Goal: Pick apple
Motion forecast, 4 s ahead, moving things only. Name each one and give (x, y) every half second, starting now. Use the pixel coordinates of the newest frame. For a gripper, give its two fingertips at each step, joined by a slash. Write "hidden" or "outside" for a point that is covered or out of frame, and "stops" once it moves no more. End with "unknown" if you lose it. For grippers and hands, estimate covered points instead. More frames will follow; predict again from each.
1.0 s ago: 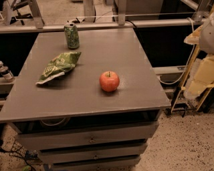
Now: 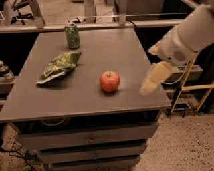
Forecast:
red apple: (109, 81) (109, 81) (109, 81) (109, 81) (109, 81) (110, 80) (111, 79) (115, 72) (118, 61)
robot gripper: (143, 92)/(149, 51) (115, 89)/(124, 53) (104, 90)/(114, 56) (101, 92)/(111, 58) (98, 94)/(108, 60) (101, 90)/(106, 69) (102, 89)/(106, 72) (107, 81)/(111, 65) (111, 71)/(114, 53)

